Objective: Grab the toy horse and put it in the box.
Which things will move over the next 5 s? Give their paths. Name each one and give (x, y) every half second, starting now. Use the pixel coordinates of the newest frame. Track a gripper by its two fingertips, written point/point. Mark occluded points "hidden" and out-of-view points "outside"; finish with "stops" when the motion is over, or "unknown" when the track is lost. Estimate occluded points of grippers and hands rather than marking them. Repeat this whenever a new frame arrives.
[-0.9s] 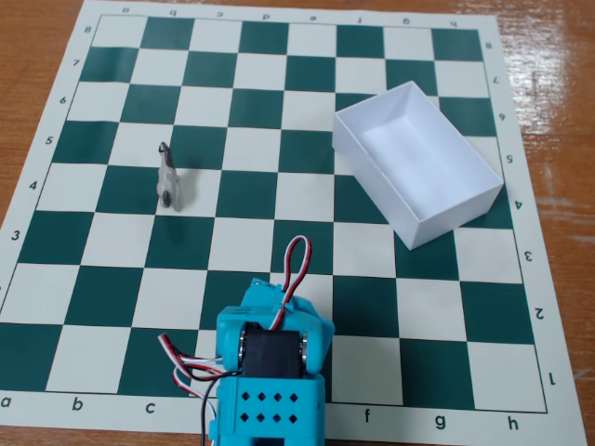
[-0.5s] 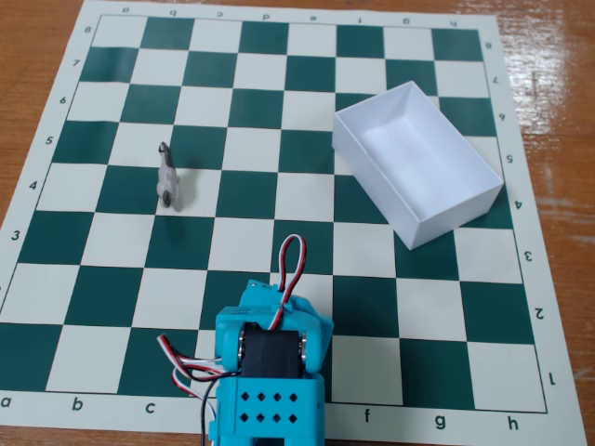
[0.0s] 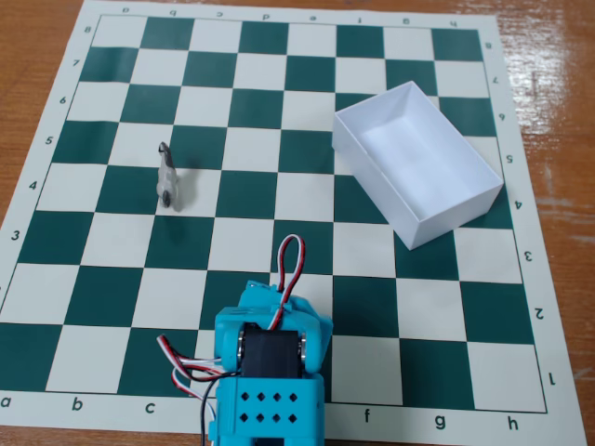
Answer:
gripper: outside outside outside outside (257, 381)/(257, 379) (217, 307)/(210, 268) (204, 271)/(192, 218) (206, 270)/(195, 219) (203, 262)/(193, 215) (198, 271)/(188, 232) (198, 273)/(197, 269)

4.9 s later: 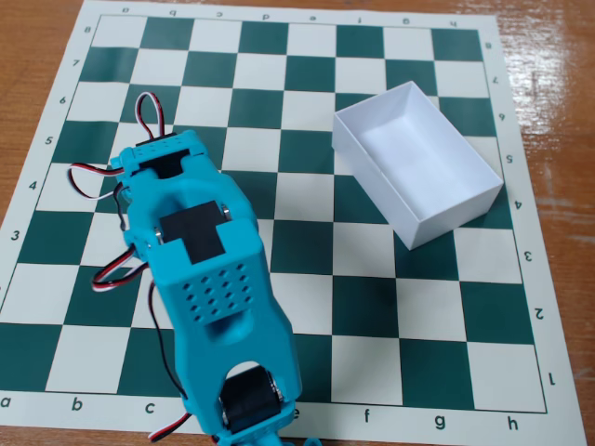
gripper: (198, 275)/(197, 271) (232, 244)/(232, 240) (339, 214)/(340, 209) (384, 219)/(392, 201) (380, 230)/(395, 197) (320, 273)/(320, 273) (280, 348)/(280, 348) outside outside stops

